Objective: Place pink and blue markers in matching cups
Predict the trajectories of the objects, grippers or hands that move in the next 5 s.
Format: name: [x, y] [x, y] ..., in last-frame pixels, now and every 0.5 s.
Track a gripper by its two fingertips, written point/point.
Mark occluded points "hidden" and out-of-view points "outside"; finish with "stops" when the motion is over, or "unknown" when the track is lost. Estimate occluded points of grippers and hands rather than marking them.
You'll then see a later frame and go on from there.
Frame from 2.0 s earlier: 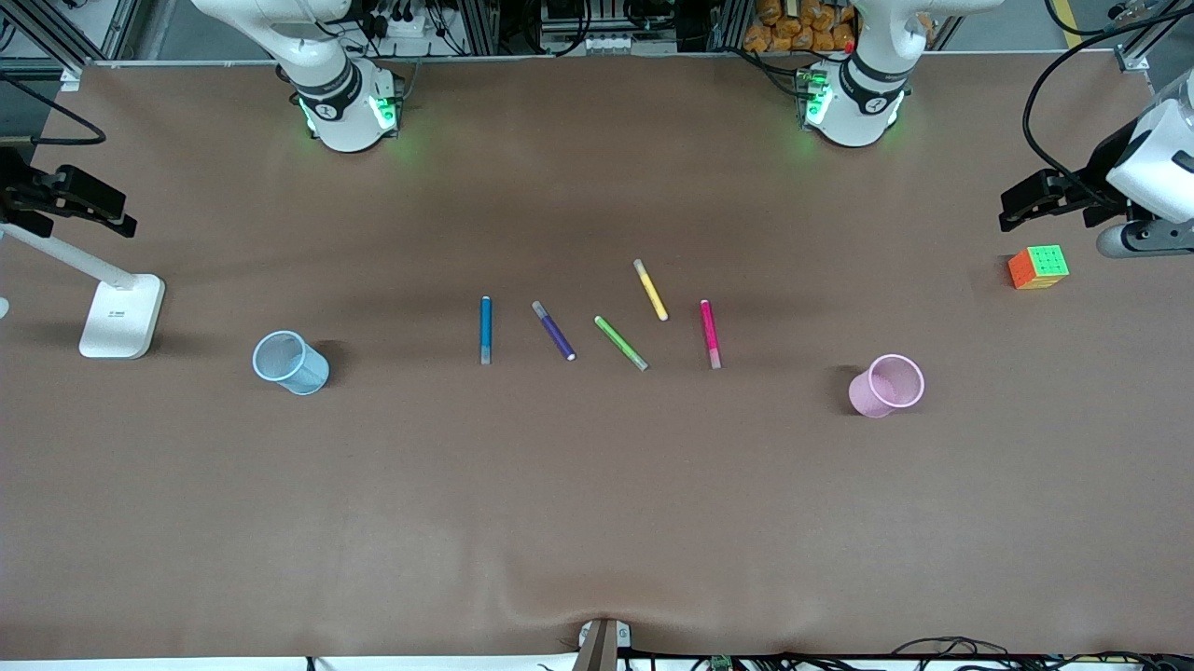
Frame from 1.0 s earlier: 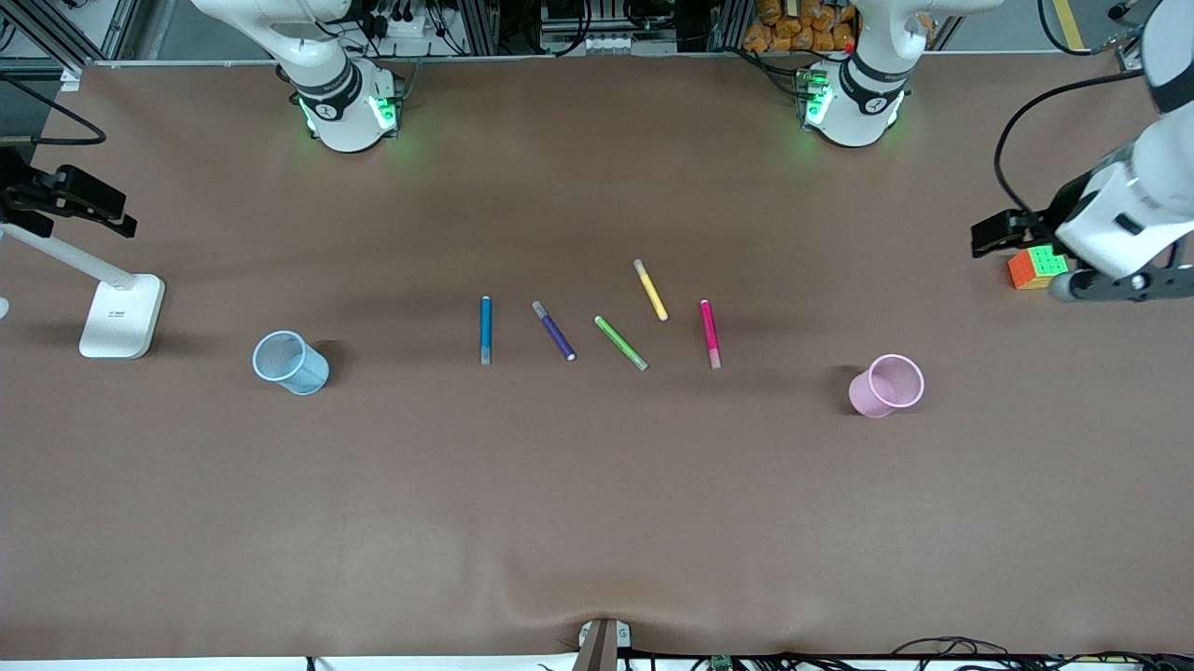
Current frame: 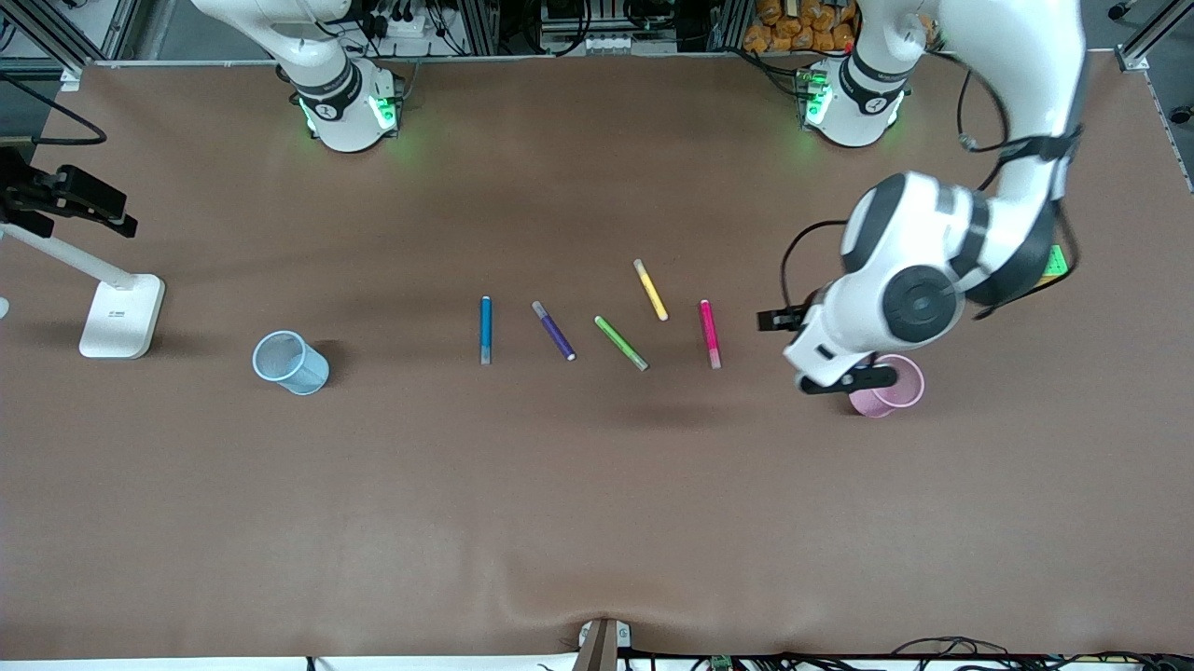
robot's left gripper: [770, 324]/[828, 317] [718, 344]/[768, 335] [709, 355]/[749, 347] [699, 357]/[731, 351] [701, 356]/[728, 351] [701, 356]/[728, 351] [702, 355]/[729, 350] [702, 354]/[726, 350] [701, 351]/[721, 347] [703, 351]/[722, 348] [711, 353]/[719, 352]
robot's right gripper: [54, 230]/[131, 230] [55, 231]/[132, 230] [55, 232]/[132, 231] [58, 235]/[135, 234] [62, 242]/[138, 241] [152, 269]/[222, 270] [303, 314]/[367, 309] [403, 371]/[459, 362] [444, 372]/[493, 362] [453, 359]/[499, 348] [462, 349]/[508, 341]

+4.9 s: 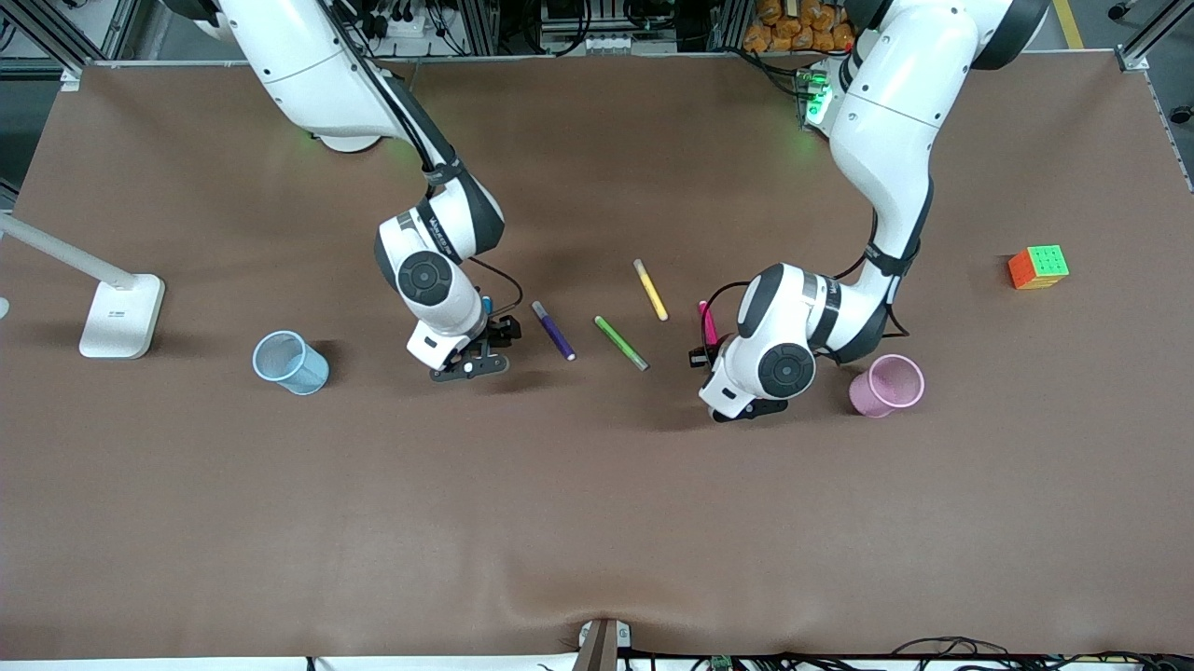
pink marker: [709, 334] [738, 345] [794, 348] [835, 345] [875, 342] [910, 340] [914, 343] hidden hidden hidden hidden
robot's left gripper: [710, 351]/[718, 350] [740, 364]/[749, 362] [803, 370]/[812, 366] [862, 367]/[872, 363] [886, 367]/[897, 363] [931, 365]/[943, 361] [937, 367]/[949, 361] [920, 367]/[930, 360] [924, 384]/[933, 376] [942, 398]/[948, 389] [923, 407]/[928, 398]
robot's right gripper: [459, 351]/[505, 342] [462, 349]/[509, 341] [462, 350]/[508, 342] [461, 352]/[507, 344] [473, 354]/[500, 349] [481, 355]/[490, 353] [479, 372]/[488, 371] [423, 395]/[432, 391] [383, 372]/[392, 366] [317, 353]/[323, 345] [311, 336]/[313, 325]

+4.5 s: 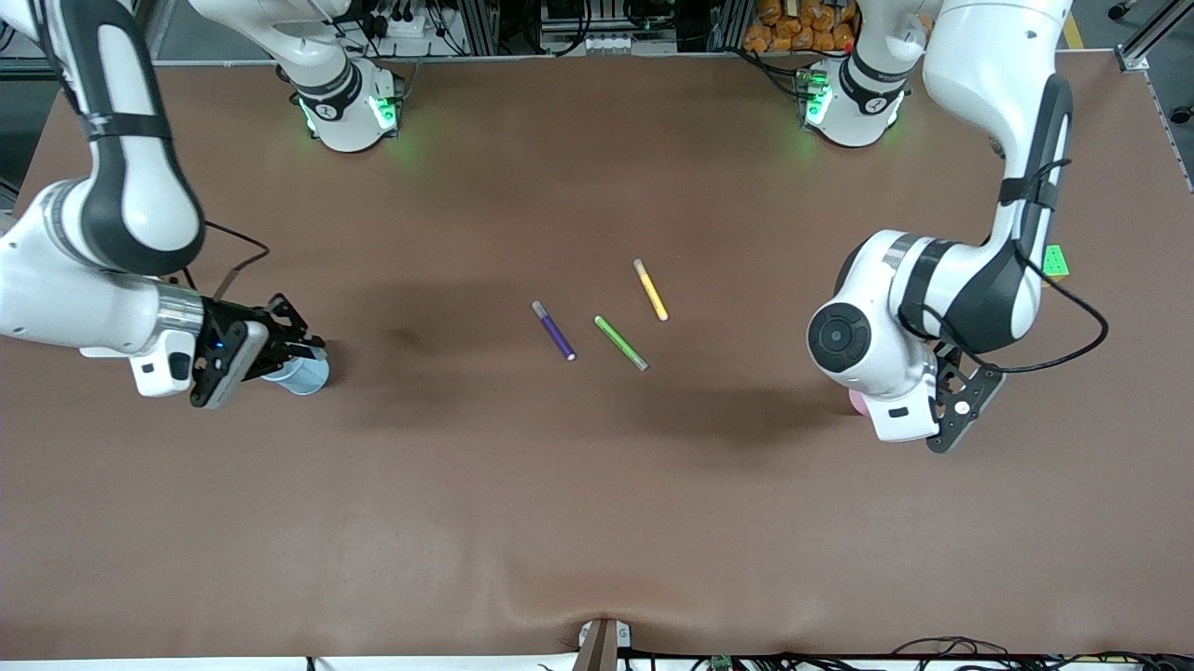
blue marker: hidden hidden [287, 324] [277, 333] [278, 341] [278, 348] [275, 353] [276, 358] stops
robot's left gripper: [941, 399]/[948, 390] [922, 407]/[928, 398] [914, 403]/[920, 393] [893, 420]/[920, 377] [861, 419]/[896, 372] [856, 406]/[902, 360] [868, 381]/[925, 342] [918, 373]/[982, 340] [967, 347]/[1037, 316] [1003, 311]/[1077, 290] [1016, 256]/[1088, 240]
robot's right gripper: [316, 353]/[321, 344] [310, 335]/[312, 324] [301, 321]/[300, 310] [287, 328]/[285, 318] [284, 326]/[282, 316] [270, 346]/[269, 336] [275, 346]/[273, 337] [276, 348]/[274, 335] [253, 365]/[243, 312] [260, 364]/[244, 303] [247, 370]/[246, 302]

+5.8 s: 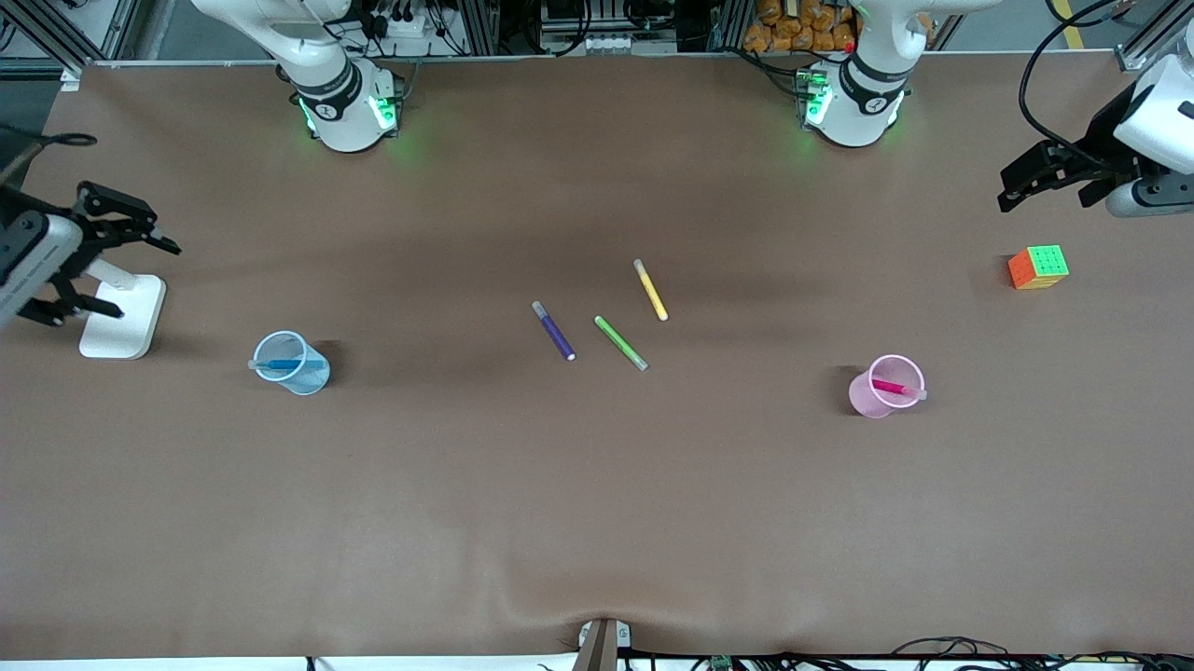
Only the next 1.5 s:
robot's right gripper: [122, 310]/[176, 251] [67, 233]/[139, 215] [58, 207]/[132, 211] [60, 202]/[135, 206]

